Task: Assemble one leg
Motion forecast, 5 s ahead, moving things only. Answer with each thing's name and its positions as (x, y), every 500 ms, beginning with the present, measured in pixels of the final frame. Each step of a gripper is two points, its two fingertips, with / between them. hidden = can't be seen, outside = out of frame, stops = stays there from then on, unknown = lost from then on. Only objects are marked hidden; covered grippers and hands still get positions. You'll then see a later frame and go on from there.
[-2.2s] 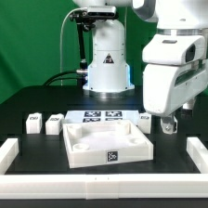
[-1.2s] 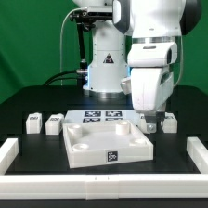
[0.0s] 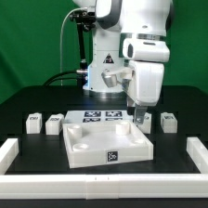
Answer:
white square tabletop: (107, 143) (107, 143) (107, 143) (107, 143) (107, 144) (110, 146) (112, 147) (125, 154) (155, 157) stops
gripper: (137, 123)/(131, 115) (128, 124)/(118, 116) (101, 129)/(94, 118) (97, 138)/(91, 126) (97, 135)/(93, 128) (95, 132)/(95, 131) (95, 132)/(95, 131) (111, 139)/(111, 138) (143, 141)/(143, 140) (144, 143)/(142, 138) (145, 147)/(141, 135)

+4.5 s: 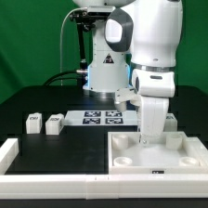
gripper: (144, 143)/(142, 138) (145, 147)/(141, 135) (145, 145)/(143, 133) (151, 116)/(152, 109) (147, 117)/(158, 110) (152, 111)/(177, 109) (158, 111)/(185, 109) (153, 109)/(179, 108) (157, 112)/(182, 111) (159, 120)/(183, 119) (160, 122)/(179, 122)

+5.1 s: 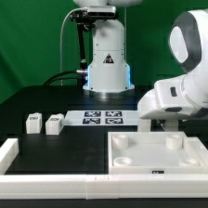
white table leg: (169, 123) (169, 119) (169, 115) (172, 105) (172, 103) (169, 100) (175, 112) (192, 119) (192, 118) (193, 127) (192, 133)
gripper: (163, 122)/(177, 122) (165, 122)/(175, 122) (163, 114)/(174, 114) (166, 105)/(177, 105) (166, 103)/(178, 103) (158, 95)/(172, 94) (164, 111)/(178, 109) (183, 116)/(198, 114) (184, 114)/(199, 113) (183, 123)/(198, 122) (182, 131)/(198, 130)

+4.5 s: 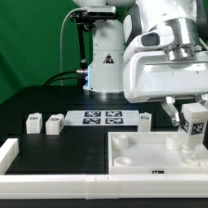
white table leg: (193, 127) (192, 133) (191, 138) (191, 141) (191, 141) (191, 141) (191, 141) (190, 141) (188, 141) stops
gripper: (183, 123)/(198, 122) (182, 131)/(198, 130) (182, 138)/(197, 137) (176, 140)/(200, 138) (171, 141)/(204, 138) (168, 140)/(202, 136) (170, 139)/(204, 133) (170, 140)/(203, 135) (179, 139)/(194, 136) (179, 138)/(196, 137) (181, 137)/(196, 140)

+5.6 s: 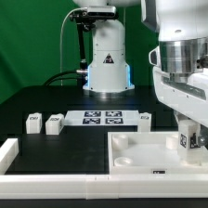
gripper: (188, 135)/(197, 141) (178, 135)/outside (173, 140)/outside (175, 142)/(205, 138) (182, 140)/(199, 139) (184, 139)/(200, 142) (187, 138)/(198, 143) (173, 138)/outside (171, 142)/outside (177, 143)/(202, 140) (180, 143)/(197, 142)

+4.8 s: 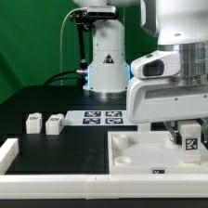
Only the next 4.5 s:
gripper: (180, 143)/(197, 142) (181, 142)/(197, 144) (185, 141)/(197, 145) (179, 140)/(205, 147) (174, 142)/outside (172, 145)/(206, 140) (177, 145)/(200, 141) (179, 143)/(197, 143) (183, 142)/(197, 146) (179, 140)/(205, 148)

